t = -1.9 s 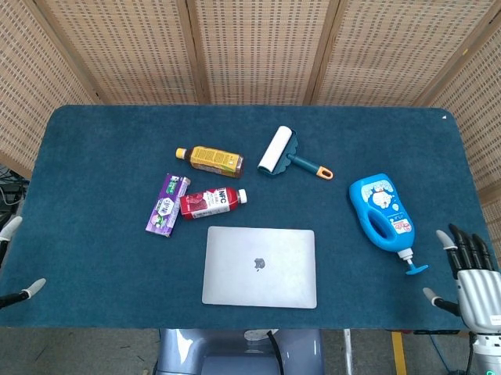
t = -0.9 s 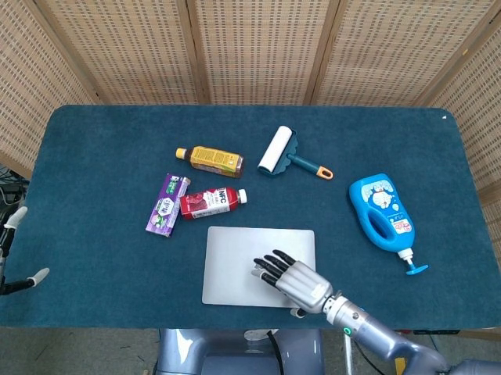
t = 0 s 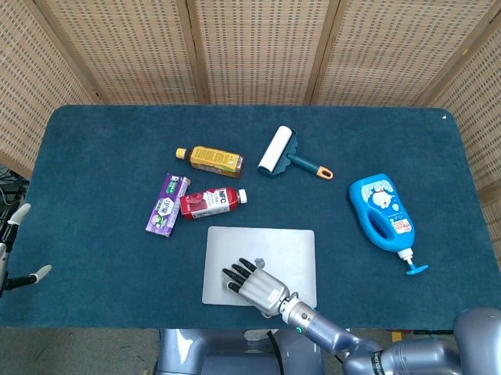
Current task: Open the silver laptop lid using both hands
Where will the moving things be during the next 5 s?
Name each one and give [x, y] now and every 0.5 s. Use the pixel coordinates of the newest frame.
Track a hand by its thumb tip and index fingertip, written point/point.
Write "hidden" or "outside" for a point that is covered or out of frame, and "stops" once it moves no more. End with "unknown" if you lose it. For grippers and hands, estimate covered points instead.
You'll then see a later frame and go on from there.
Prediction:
silver laptop: [260, 267] [260, 267] [259, 266] [258, 260] [263, 234] [269, 224] [272, 219] stops
red NFC juice bottle: [212, 202] [212, 202] [212, 202] [212, 202] [207, 189] stops
left robot hand: [50, 266]/[29, 205] [49, 266]/[28, 204] [50, 266]/[29, 204] [51, 266]/[30, 204] [51, 266]/[30, 204] [52, 266]/[32, 204] [66, 267]/[56, 206] [106, 267]/[118, 212] [152, 267]/[178, 224] [186, 261]/[214, 235] [211, 258]/[233, 242]
right robot hand: [261, 311]/[228, 284] [255, 311]/[223, 284] [250, 307]/[222, 283] [248, 299]/[220, 280] [257, 263]/[229, 239] [271, 244]/[247, 219] [276, 231]/[256, 208] [275, 224]/[257, 204] [274, 220]/[260, 199] [273, 218]/[259, 197] [271, 217]/[258, 195]

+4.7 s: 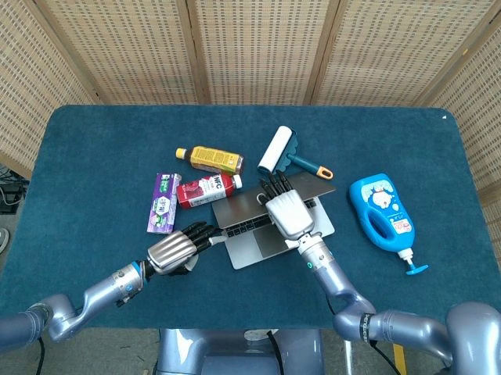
silver laptop: [273, 220] [273, 220] [274, 219] [274, 219] [274, 217] [272, 212] [269, 208] stops
left robot hand: [196, 257]/[226, 238] [221, 259]/[238, 244] [229, 263]/[251, 248] [234, 266]/[260, 252] [236, 265]/[261, 252] [236, 265]/[262, 252] [239, 264]/[264, 251] [240, 264]/[265, 251] [239, 264]/[264, 251] [238, 264]/[263, 251] [232, 265]/[258, 249]
right robot hand: [272, 217]/[258, 196] [271, 216]/[258, 195] [273, 214]/[260, 193] [275, 211]/[261, 190] [277, 188]/[263, 166] [270, 182]/[260, 151] [279, 161]/[273, 131] [296, 147]/[294, 119] [299, 144]/[298, 115] [302, 146]/[302, 113] [331, 156]/[330, 122]

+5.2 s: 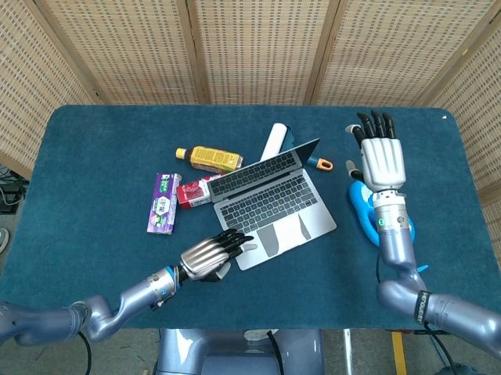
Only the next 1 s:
left robot hand: [229, 265]/[256, 247] [175, 272]/[202, 225] [100, 269]/[100, 214]
right robot hand: [349, 162]/[347, 128] [384, 199]/[384, 150] [405, 240]/[407, 188]

